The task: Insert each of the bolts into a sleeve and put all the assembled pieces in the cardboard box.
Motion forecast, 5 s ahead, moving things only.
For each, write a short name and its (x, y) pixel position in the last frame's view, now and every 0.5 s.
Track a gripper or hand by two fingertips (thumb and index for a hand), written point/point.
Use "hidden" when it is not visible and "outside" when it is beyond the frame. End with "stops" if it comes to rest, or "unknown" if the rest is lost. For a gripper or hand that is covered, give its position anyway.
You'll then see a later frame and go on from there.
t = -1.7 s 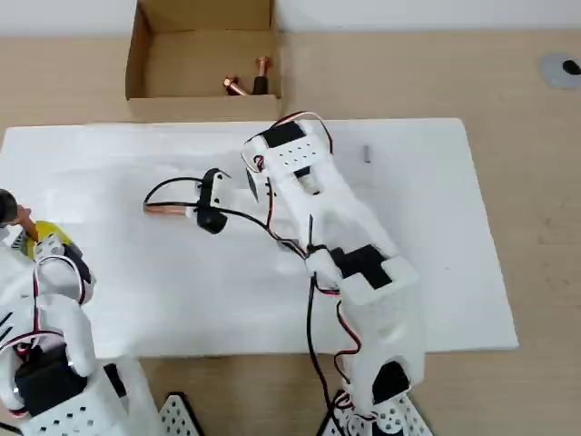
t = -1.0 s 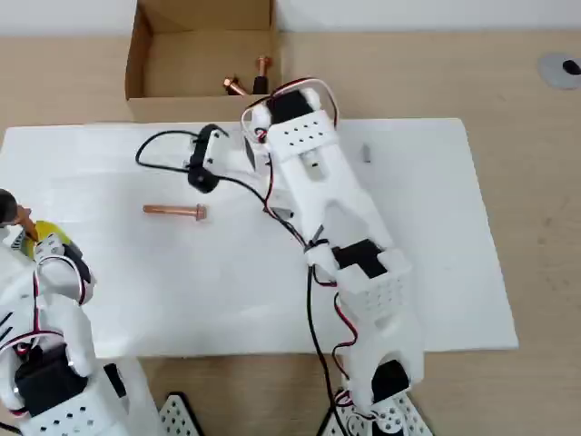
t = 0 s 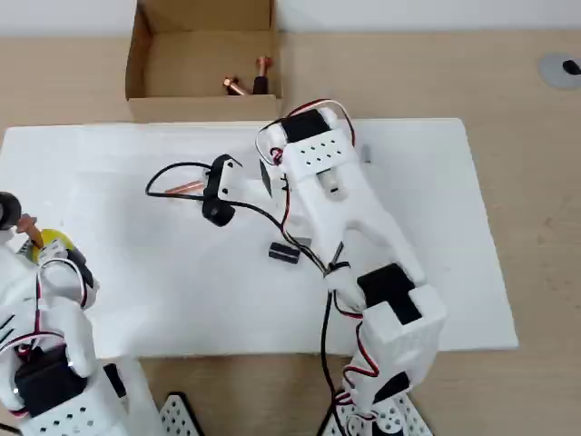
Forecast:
black sleeve: (284, 253) hidden hidden hidden hidden hidden (280, 266) hidden hidden hidden hidden
right gripper: (289, 210)/(308, 200) (284, 238)/(302, 223) (279, 266)/(297, 247) (279, 265)/(296, 241) (280, 264)/(294, 240) (282, 255)/(293, 238) (281, 242)/(295, 225) (273, 261)/(290, 243) (271, 273)/(289, 252) stops

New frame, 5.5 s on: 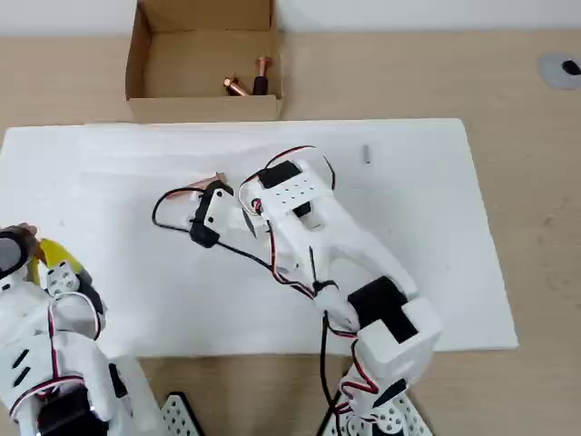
copper bolt: (35, 249) (17, 253) (4, 270) (89, 203) (123, 183) (139, 180) (154, 178) (172, 179) (193, 182) (206, 192) (209, 203)
left gripper: (27, 245)/(42, 239) (8, 248)/(23, 241) (1, 260)/(6, 253) (80, 195)/(96, 187) (112, 176)/(133, 168) (128, 173)/(149, 165) (142, 170)/(165, 163) (157, 171)/(180, 165) (175, 173)/(197, 168) (188, 181)/(209, 176) (190, 191)/(211, 189)
right gripper: (275, 252)/(287, 236) (274, 242)/(288, 227) (278, 207)/(293, 194) (228, 210)/(243, 196) (213, 210)/(228, 197) (211, 208)/(226, 195) (212, 205)/(226, 192) (215, 221)/(228, 206) (215, 245)/(226, 226) (214, 259)/(225, 238) (215, 256)/(227, 235)

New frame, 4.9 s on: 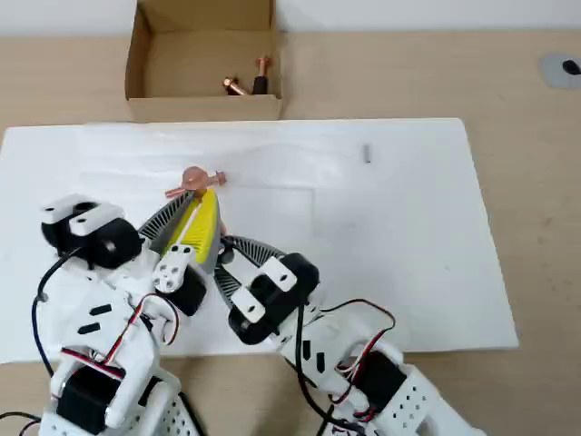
copper bolt: (210, 203) (205, 203) (200, 208) (200, 219) (201, 226) (209, 228) (218, 228) (220, 221) (222, 213) (226, 213) (236, 223)
black sleeve: (224, 252) (228, 244) (228, 244) (228, 245) (228, 246) (230, 246) (231, 246) (231, 247) (231, 247) (233, 246) (240, 241)
left gripper: (192, 191)/(212, 189) (186, 193)/(207, 188) (181, 198)/(202, 193) (181, 208)/(203, 205) (182, 214)/(204, 211) (190, 215)/(212, 212) (200, 214)/(221, 213) (202, 206)/(221, 206) (204, 199)/(222, 199) (203, 196)/(222, 198) (196, 200)/(222, 204)
right gripper: (215, 257)/(226, 236) (216, 250)/(231, 231) (215, 250)/(231, 231) (216, 251)/(231, 232) (216, 252)/(232, 233) (219, 251)/(233, 232) (221, 251)/(234, 231) (221, 251)/(234, 232) (221, 251)/(234, 232) (223, 250)/(237, 230) (228, 245)/(244, 225)

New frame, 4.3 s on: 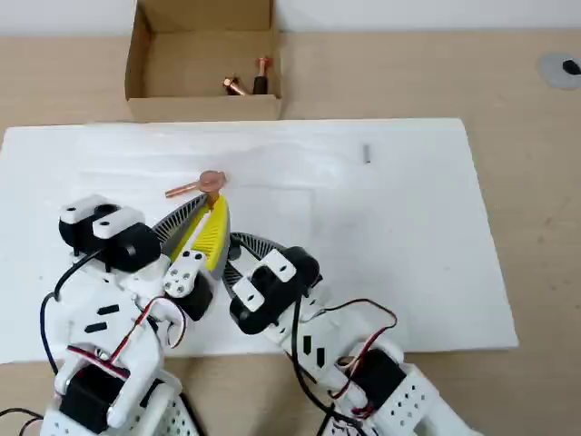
copper bolt: (222, 209) (232, 219) (242, 229) hidden hidden hidden hidden hidden hidden hidden (249, 68)
black sleeve: (231, 248) (237, 243) (243, 237) hidden hidden hidden hidden hidden hidden hidden (251, 63)
left gripper: (205, 194)/(222, 195) (199, 199)/(222, 201) (192, 203)/(222, 207) (171, 199)/(200, 201) (140, 191)/(162, 187) (132, 202)/(153, 198) (136, 216)/(156, 213) (134, 223)/(152, 219) (124, 221)/(137, 217) (132, 233)/(143, 230) (142, 245)/(153, 243)
right gripper: (221, 252)/(234, 233) (226, 247)/(241, 227) (231, 242)/(249, 222) (232, 181)/(250, 164) (230, 83)/(247, 72) (232, 47)/(249, 39) (233, 59)/(254, 50) (237, 58)/(263, 47) (256, 52)/(277, 43) (295, 103)/(313, 97) (330, 171)/(345, 167)

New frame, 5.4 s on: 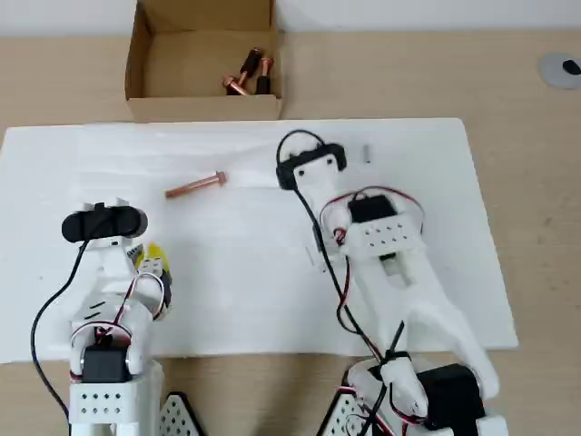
black sleeve: (352, 379) (352, 379) (352, 379) (352, 379) (352, 375) (351, 369) (352, 368) (374, 342) (423, 276) hidden hidden
right gripper: (327, 234)/(340, 230) (327, 248)/(340, 243) stops
human hand: outside outside outside (383, 383)/(379, 361) (378, 382)/(375, 359) (370, 379)/(368, 356) (367, 377)/(365, 354) (386, 351)/(385, 326) (429, 287)/(433, 256) (353, 226)/(355, 197) outside

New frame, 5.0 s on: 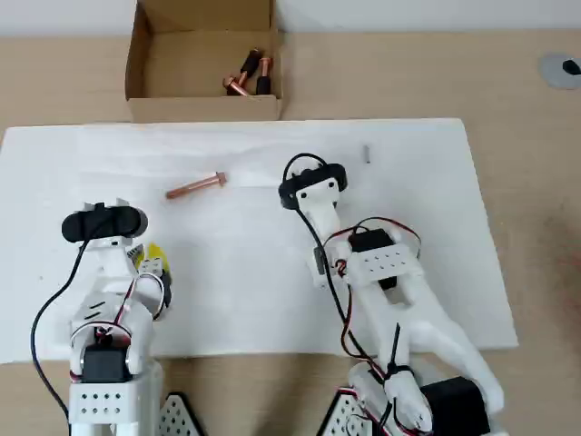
left gripper: (142, 245)/(153, 243) (142, 245)/(153, 243) (142, 245)/(153, 243) (142, 245)/(153, 242) (143, 245)/(154, 242) (143, 244)/(154, 242) (154, 217)/(167, 220) (177, 190)/(191, 202) (190, 176)/(203, 193) (199, 170)/(212, 192) (212, 173)/(219, 185)
right gripper: (327, 248)/(340, 243) (327, 248)/(340, 243) (327, 248)/(340, 243) (329, 238)/(341, 232) (332, 229)/(343, 221) (334, 219)/(345, 210) (340, 205)/(351, 196) (360, 189)/(371, 181) (411, 174)/(423, 167) (441, 163)/(454, 158) (441, 162)/(454, 156)

